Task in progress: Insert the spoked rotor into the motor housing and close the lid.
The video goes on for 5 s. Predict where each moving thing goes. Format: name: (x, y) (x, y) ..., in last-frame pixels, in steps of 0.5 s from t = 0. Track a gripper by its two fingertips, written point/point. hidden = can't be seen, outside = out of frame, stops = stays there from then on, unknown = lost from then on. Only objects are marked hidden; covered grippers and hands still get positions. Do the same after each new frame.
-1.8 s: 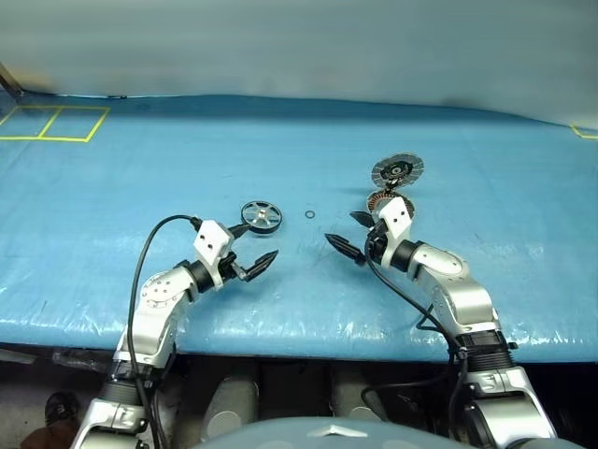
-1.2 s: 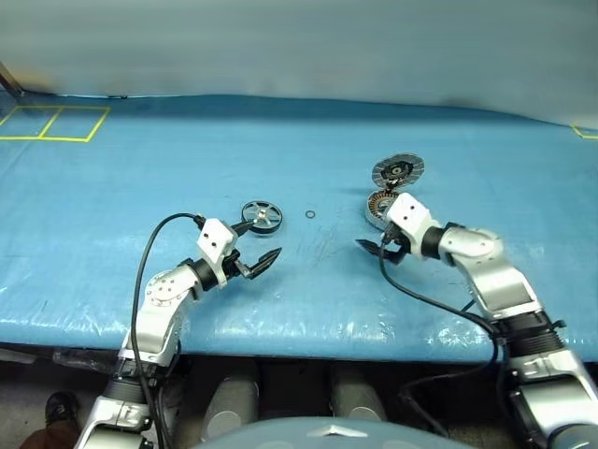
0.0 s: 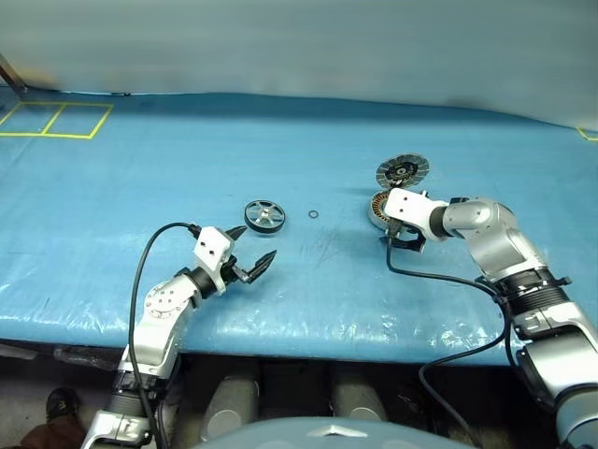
motor housing with hinged lid: (397, 192) (379, 202) (356, 214) (317, 235) (291, 246) (287, 249) stops
left gripper: (247, 226)/(277, 250) (246, 226)/(276, 249) (246, 226)/(275, 249) (241, 228)/(271, 250) (236, 230)/(265, 251) (233, 232)/(263, 253) (230, 233)/(260, 256) (228, 235)/(258, 258) stops
right gripper: (392, 197)/(379, 239) (375, 204)/(361, 245) (355, 212)/(338, 253) (321, 234)/(299, 280) (299, 246)/(271, 298) (308, 232)/(286, 268) (334, 219)/(311, 240) (329, 210)/(306, 227) (314, 209)/(297, 228) (304, 212)/(300, 219) (312, 218)/(311, 222)

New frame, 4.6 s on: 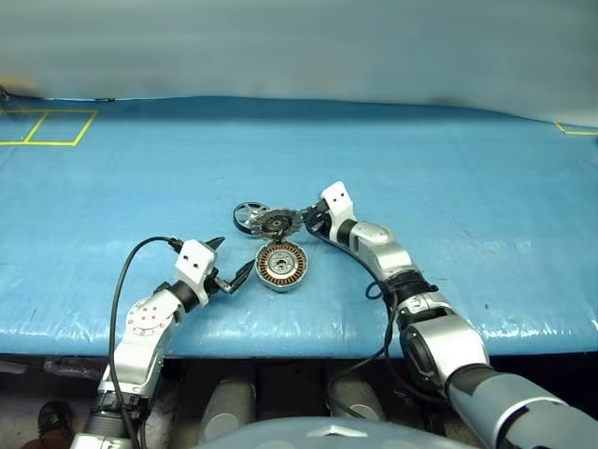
small black ring: (302, 214) (315, 222) (331, 263) (289, 259) (287, 260) (285, 261) (284, 261) (283, 260) (283, 261) (285, 260) (291, 259)
left gripper: (225, 238)/(255, 258) (226, 238)/(256, 260) (235, 235)/(263, 260) (236, 236)/(264, 261) (239, 244)/(265, 272) (241, 253)/(266, 282) stops
right gripper: (303, 212)/(301, 216) (315, 220)/(314, 224) (331, 260)/(329, 265) (290, 256)/(287, 261) (287, 257)/(285, 262) (285, 258)/(284, 263) (284, 258)/(283, 263) (283, 257)/(282, 262) (283, 258)/(282, 263) (285, 257)/(284, 262) (291, 256)/(290, 261)

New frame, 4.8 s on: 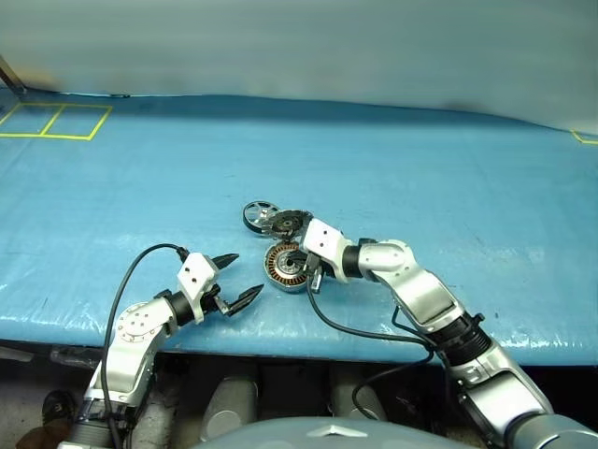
motor housing with hinged lid: (290, 251) (293, 250) (299, 252) (302, 253) (296, 253) stops
small black ring: (289, 257) (294, 261) (300, 264) (305, 268) (297, 265) stops
right gripper: (289, 254)/(288, 259) (295, 258)/(294, 263) (301, 261)/(300, 266) (306, 265)/(305, 269) (299, 261)/(298, 266) stops

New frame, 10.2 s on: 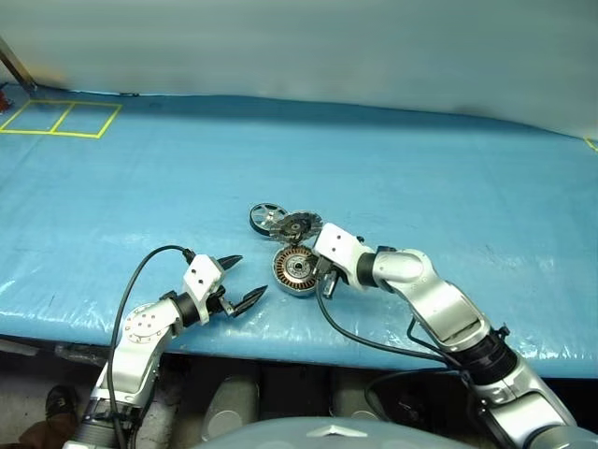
right gripper: (306, 257)/(306, 262) (298, 255)/(297, 260) (292, 260)/(291, 265) (292, 259)/(292, 264) (297, 261)/(296, 266) (299, 259)/(299, 263) (301, 258)/(300, 263) (303, 259)/(302, 264) stops

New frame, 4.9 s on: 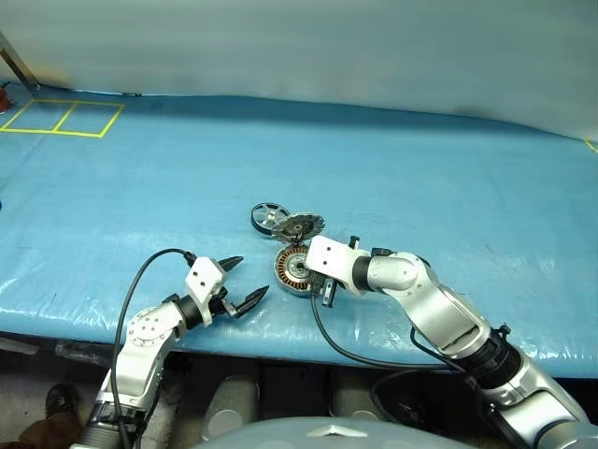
motor housing with hinged lid: (300, 254) (298, 254) (297, 253) (295, 250) (295, 249) (295, 250) (292, 250) (291, 249) stops
small black ring: (301, 266) (299, 266) (298, 266) (296, 263) (295, 261) (295, 261) (292, 261) (290, 261) stops
right gripper: (304, 263)/(303, 268) (303, 263)/(302, 268) (300, 264)/(299, 268) (298, 261)/(297, 265) (300, 256)/(299, 261) (301, 257)/(300, 262) (298, 258)/(297, 263) (293, 258)/(292, 262) (288, 257)/(287, 262) (289, 254)/(288, 259) (287, 264)/(286, 268)

